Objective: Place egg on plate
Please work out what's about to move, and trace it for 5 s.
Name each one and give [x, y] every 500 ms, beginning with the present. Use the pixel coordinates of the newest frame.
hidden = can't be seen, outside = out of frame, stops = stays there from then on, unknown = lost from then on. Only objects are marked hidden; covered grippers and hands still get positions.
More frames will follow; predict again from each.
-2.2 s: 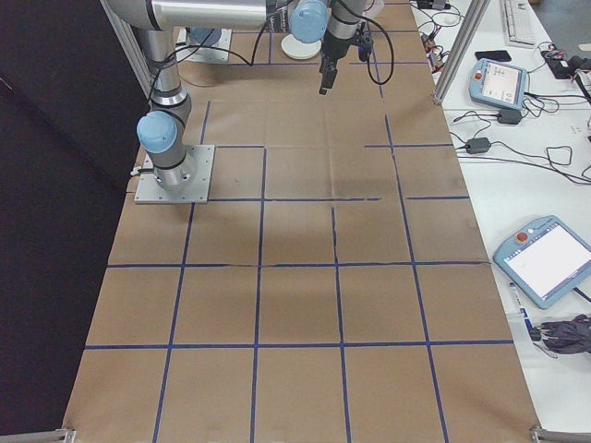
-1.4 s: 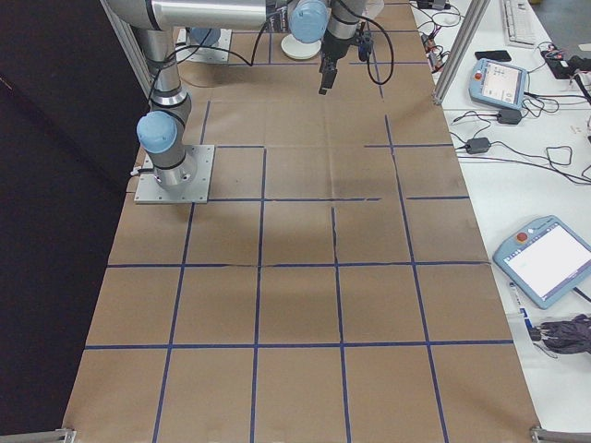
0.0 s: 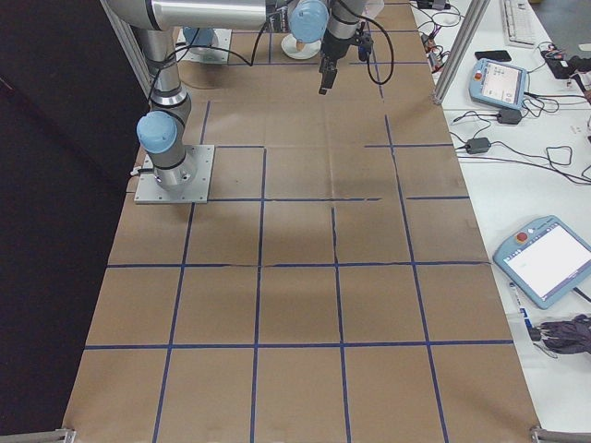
brown egg: [300, 45] [310, 46] [316, 46] stops

